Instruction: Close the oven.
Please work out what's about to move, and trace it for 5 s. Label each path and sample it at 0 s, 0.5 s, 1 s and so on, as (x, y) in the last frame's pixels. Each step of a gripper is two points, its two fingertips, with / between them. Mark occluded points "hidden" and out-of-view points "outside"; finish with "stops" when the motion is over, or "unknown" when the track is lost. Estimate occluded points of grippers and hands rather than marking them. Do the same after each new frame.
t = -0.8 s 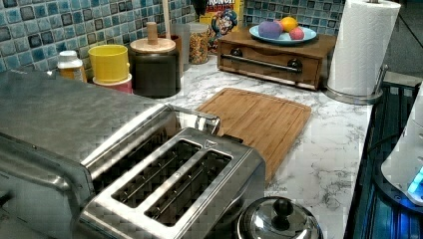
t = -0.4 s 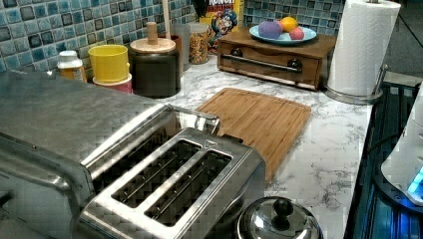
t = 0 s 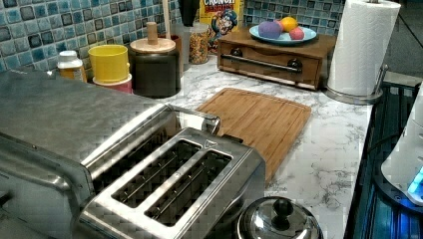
toaster oven door with handle: (157, 127) (157, 127) (157, 127) (157, 127) (157, 127) (157, 127) (157, 127) (157, 126) (154, 120) (148, 114) (136, 107)
black robot gripper: (186, 26)/(190, 25) (185, 34)/(189, 33) (191, 66)/(195, 64) (185, 91)/(190, 90) (181, 105)/(185, 104) (179, 111)/(184, 109) (178, 112)/(184, 110) (178, 111)/(183, 109) (176, 104)/(181, 102) (167, 93)/(172, 92) (145, 86)/(151, 85)

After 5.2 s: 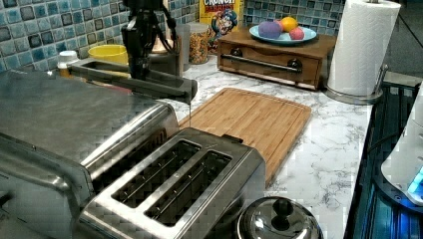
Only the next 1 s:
toaster oven door with handle: (131, 105) (122, 105) (119, 105)
black robot gripper: (137, 84)/(142, 83) (128, 89)/(133, 87) (138, 69)/(144, 68)

